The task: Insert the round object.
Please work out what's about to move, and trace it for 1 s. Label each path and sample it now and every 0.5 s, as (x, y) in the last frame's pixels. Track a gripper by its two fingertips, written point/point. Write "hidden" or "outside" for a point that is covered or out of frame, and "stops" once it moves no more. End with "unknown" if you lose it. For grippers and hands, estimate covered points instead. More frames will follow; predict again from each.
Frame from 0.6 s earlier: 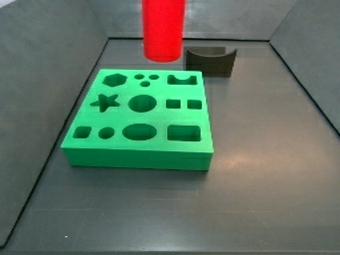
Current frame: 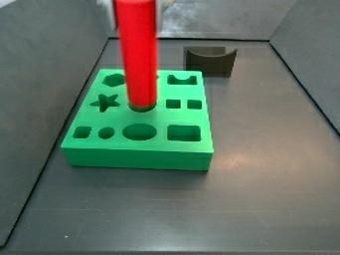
red cylinder: (139, 48) (135, 63) (135, 61)
robot gripper: (115, 31)/(159, 32) (113, 51)/(152, 51) (115, 51)/(151, 52)

